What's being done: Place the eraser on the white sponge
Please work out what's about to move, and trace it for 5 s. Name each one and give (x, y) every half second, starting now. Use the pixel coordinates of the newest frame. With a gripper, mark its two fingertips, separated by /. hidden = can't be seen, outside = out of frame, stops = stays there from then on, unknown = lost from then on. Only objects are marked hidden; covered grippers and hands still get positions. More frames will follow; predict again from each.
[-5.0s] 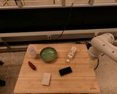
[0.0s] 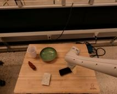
robot's right gripper: (73, 74)/(65, 64) (73, 74)/(65, 65) (73, 74)/(64, 65) (73, 74)/(64, 66) (73, 74)/(63, 66) (73, 74)/(63, 66) (72, 75)/(63, 66) (72, 75)/(62, 67) stops

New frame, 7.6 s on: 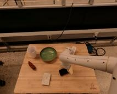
black rectangular eraser: (65, 71) (65, 71) (65, 71) (65, 71) (66, 71) (66, 72) (67, 72) (66, 71) (65, 71) (63, 71) (60, 72)
robot's right gripper: (70, 75)/(60, 68) (70, 75)/(60, 68) (69, 74)/(59, 68) (71, 75)/(61, 68) (71, 76)/(62, 68) (68, 73)/(65, 71) (67, 72)/(67, 71) (67, 71)/(66, 71) (66, 71)/(65, 70) (64, 71)/(63, 70) (61, 71)/(60, 70)

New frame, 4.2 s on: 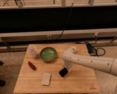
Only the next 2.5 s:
black rectangular eraser: (65, 71) (62, 71) (58, 72) (54, 74) (51, 75) (49, 76)
robot's right gripper: (66, 71)/(65, 70) (63, 70)/(62, 70) (59, 71)/(58, 71) (54, 74)/(53, 73) (51, 75)/(51, 74) (50, 75)/(49, 75)

